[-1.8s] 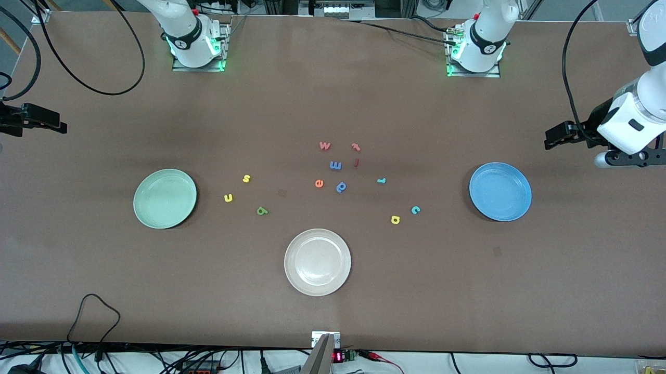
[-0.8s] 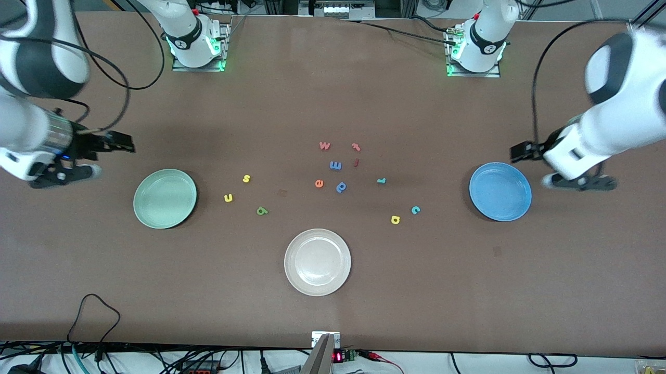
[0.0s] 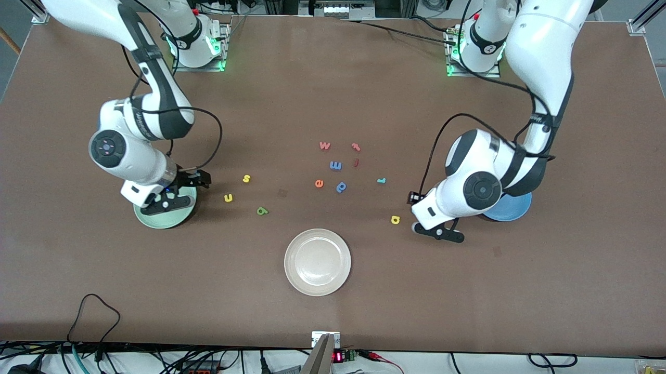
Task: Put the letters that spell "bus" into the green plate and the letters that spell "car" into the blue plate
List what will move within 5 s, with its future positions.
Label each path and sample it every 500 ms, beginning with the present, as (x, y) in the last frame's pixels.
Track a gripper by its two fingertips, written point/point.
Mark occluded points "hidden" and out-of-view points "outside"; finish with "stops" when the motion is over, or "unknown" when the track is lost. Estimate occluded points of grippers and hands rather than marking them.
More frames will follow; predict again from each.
yellow letter u: (228, 197) (228, 197) (228, 197) (228, 197) (228, 197) (228, 197) (217, 201) (187, 201) (169, 196) stops
robot's left gripper: (413, 204)/(434, 208) (399, 211)/(416, 215) (390, 217)/(406, 220) (390, 218)/(406, 220) (391, 218)/(404, 220) (397, 221)/(404, 223) (446, 213)/(455, 214) (496, 198)/(504, 199) (489, 188)/(497, 189) (481, 191)/(505, 194) (432, 201)/(450, 205)
robot's right gripper: (179, 192)/(206, 186) (207, 198)/(225, 194) (217, 198)/(231, 196) (220, 198)/(234, 195) (223, 197)/(236, 195) (223, 198)/(233, 196) (223, 199)/(230, 198) (168, 198)/(176, 197) (151, 192)/(169, 190) (174, 187)/(199, 187) (221, 176)/(237, 178)

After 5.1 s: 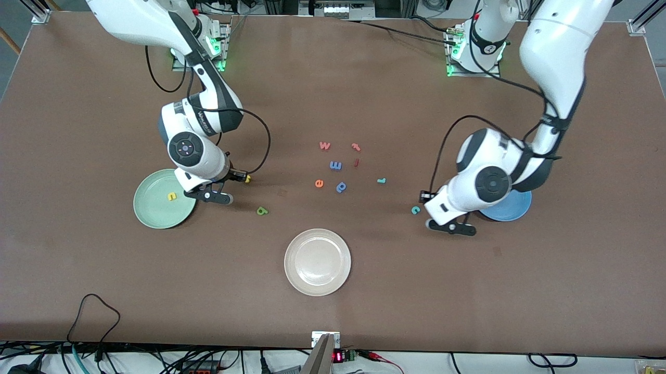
yellow letter s: (247, 179) hidden hidden hidden hidden hidden hidden hidden hidden (172, 196) (172, 196)
teal letter c: (415, 210) hidden hidden hidden hidden hidden hidden hidden hidden (512, 196) (512, 196)
robot's left gripper: (426, 202)/(444, 205) (410, 209)/(427, 211) (410, 209)/(425, 211) (411, 208)/(424, 210) (410, 208)/(422, 209) (409, 207)/(418, 208) (415, 211)/(423, 212) (454, 207)/(463, 207) (517, 194)/(525, 194) (504, 189)/(521, 190) (455, 184)/(468, 186)
robot's right gripper: (223, 176)/(238, 179) (233, 177)/(248, 180) (234, 178)/(249, 181) (237, 177)/(252, 180) (239, 178)/(250, 180) (241, 179)/(247, 180) (183, 192)/(190, 192) (163, 193)/(178, 193) (206, 194)/(226, 189) (235, 197)/(250, 192) (256, 205)/(270, 199)

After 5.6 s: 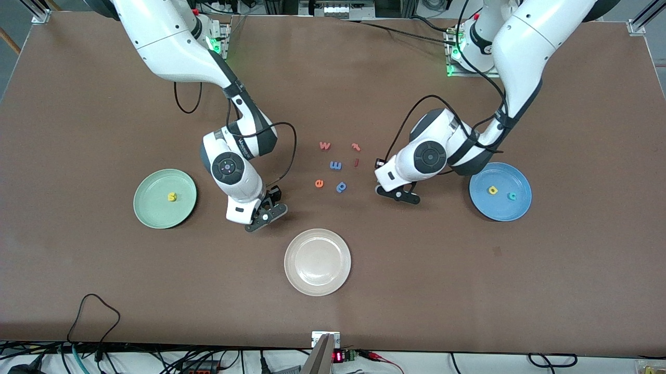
green letter b: (261, 211) (261, 211) (261, 211) (261, 211) hidden hidden hidden (163, 194) stops
robot's left gripper: (384, 170)/(396, 174) (375, 170)/(387, 173) (380, 176)/(392, 179) (379, 178)/(391, 181) (377, 178)/(389, 180) (376, 178)/(388, 181) (374, 178)/(386, 180) (374, 179)/(385, 181) (377, 179)/(385, 181) (383, 185)/(390, 187) (434, 196)/(442, 196)
robot's right gripper: (259, 214)/(272, 206) (256, 215)/(270, 207) (256, 218)/(269, 209) (256, 217)/(268, 209) (258, 217)/(264, 213) (194, 219)/(202, 216) (154, 196)/(163, 194) (118, 199)/(148, 190) (62, 163)/(102, 153) (57, 133)/(97, 129) (43, 130)/(83, 128)

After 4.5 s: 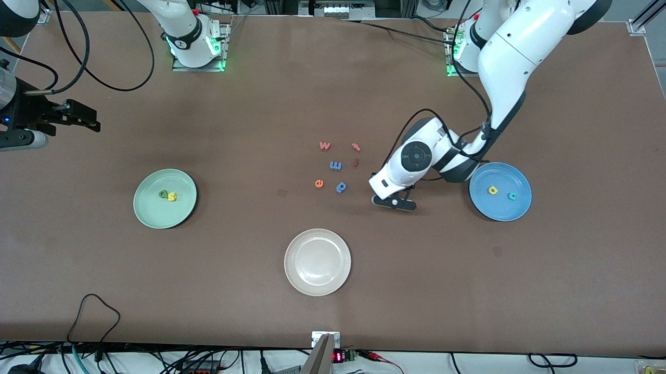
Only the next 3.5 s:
robot's left gripper: (383, 186)/(391, 188) (437, 196)/(445, 196) (492, 191)/(501, 192) (500, 186)/(509, 187) (502, 194)/(529, 196) (529, 216)/(563, 218) (558, 222)/(596, 218) (576, 176)/(618, 173)
robot's right gripper: (57, 133)/(98, 129) (42, 130)/(83, 128) stops

